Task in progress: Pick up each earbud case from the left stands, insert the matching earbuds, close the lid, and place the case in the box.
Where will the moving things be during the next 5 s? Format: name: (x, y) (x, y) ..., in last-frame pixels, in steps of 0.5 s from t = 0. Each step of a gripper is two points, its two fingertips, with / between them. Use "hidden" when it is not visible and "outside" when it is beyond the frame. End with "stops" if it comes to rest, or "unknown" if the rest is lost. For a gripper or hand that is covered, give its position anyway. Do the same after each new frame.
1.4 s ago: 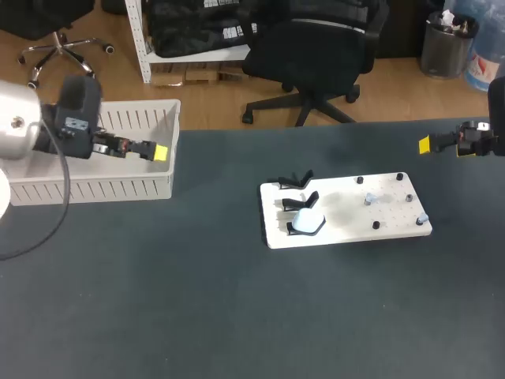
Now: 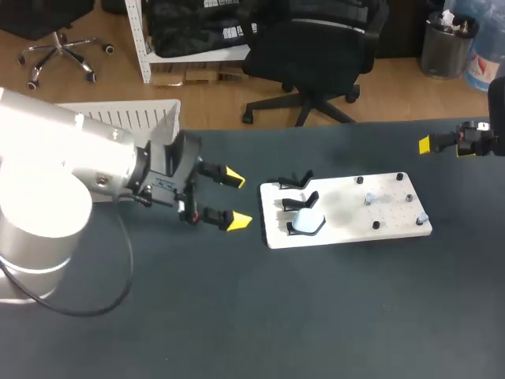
light blue earbud case: (308, 220) (308, 220) (308, 220) (308, 220) (308, 220) (308, 220) (308, 220) (308, 220) (308, 220) (308, 218) (307, 206)
robot's left gripper: (241, 183)/(247, 218) (267, 198)/(270, 228) (282, 206)/(284, 227) (288, 212)/(289, 229) (292, 216)/(294, 230) (299, 216)/(301, 232) (301, 215)/(303, 231) (302, 215)/(304, 231) (304, 215)/(307, 231) (306, 219)/(308, 228) (306, 207)/(307, 216)

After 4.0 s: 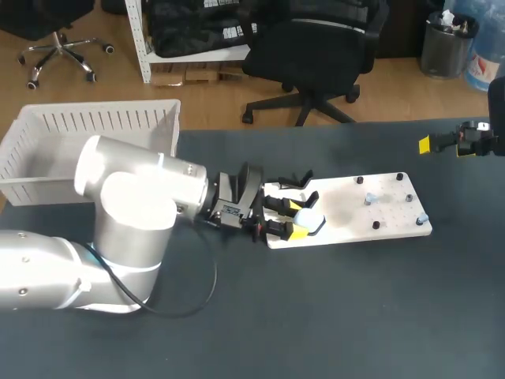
light blue earbud case: (308, 220) (308, 218) (307, 206) (303, 190) (299, 189) (302, 189) (306, 189) (311, 189) (315, 189) stops
robot's left gripper: (304, 215)/(307, 231) (306, 219)/(308, 228) (306, 207)/(307, 216) (302, 185)/(303, 195) (299, 187)/(301, 197) (301, 185)/(303, 195) (310, 187)/(311, 198) (313, 186)/(315, 197) (318, 187)/(319, 198) stops
robot's right gripper: (423, 149)/(459, 152) (423, 149)/(459, 152) (423, 149)/(459, 152) (423, 149)/(459, 152) (423, 149)/(459, 152) (423, 149)/(459, 152) (411, 159)/(445, 153) (382, 187)/(417, 176) (360, 195)/(397, 184) (340, 203)/(379, 191) (323, 204)/(362, 193)

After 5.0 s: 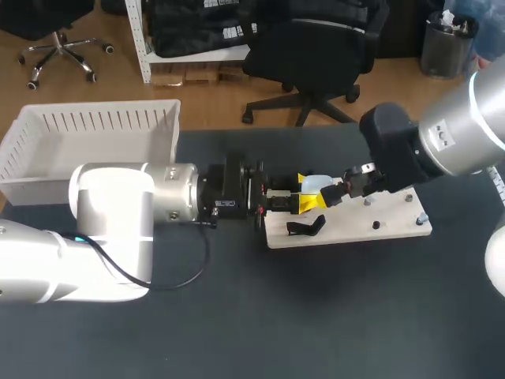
robot's right gripper: (323, 204)/(362, 193) (319, 199)/(357, 190) (321, 195)/(360, 187) (323, 178)/(362, 170) (384, 181)/(425, 164) (407, 217)/(449, 197) (418, 224)/(443, 212) (419, 224)/(439, 213) (420, 225)/(437, 216) (422, 225)/(435, 219) (424, 224)/(431, 220)

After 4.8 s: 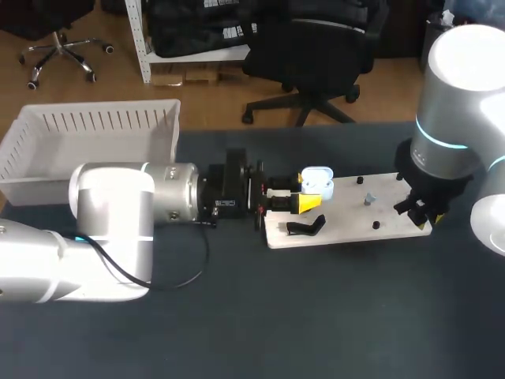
robot's right gripper: (422, 225)/(433, 220) (424, 224)/(431, 220) (424, 219)/(431, 215) (416, 198)/(424, 194) (368, 169)/(377, 164) (327, 180)/(336, 175) (325, 177)/(334, 172) (330, 171)/(340, 170) (333, 178)/(343, 178) (329, 170)/(339, 170) (328, 172)/(337, 175)

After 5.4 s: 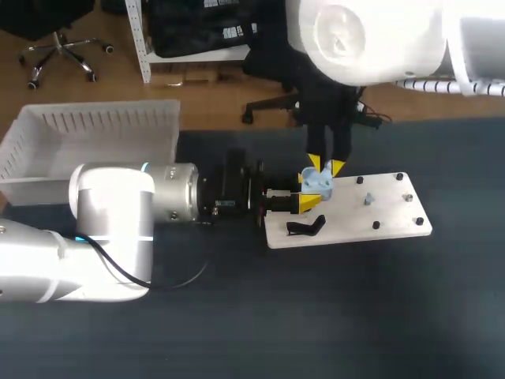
light blue earbud: (327, 167) (324, 170) (320, 172) (317, 175) (318, 176) (319, 177) (321, 179) (320, 182) (323, 182) stops
robot's right gripper: (327, 171)/(336, 174) (319, 175)/(328, 177) (319, 176)/(328, 178) (317, 177)/(325, 179) (318, 180)/(327, 182) (319, 180)/(328, 182) (321, 181)/(330, 184) (321, 185)/(329, 187) (311, 177)/(334, 184) (327, 177)/(349, 185) (329, 180)/(357, 191)

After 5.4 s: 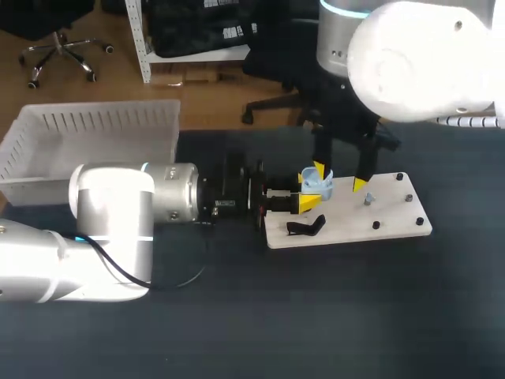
robot's right gripper: (329, 179)/(358, 191) (345, 159)/(373, 172) (380, 160)/(409, 171) (387, 172)/(413, 178) (378, 184)/(400, 188) (367, 195)/(387, 199) (365, 197)/(384, 201) (367, 200)/(383, 203) (367, 200)/(381, 203) (368, 201)/(377, 202) (369, 197)/(376, 198)

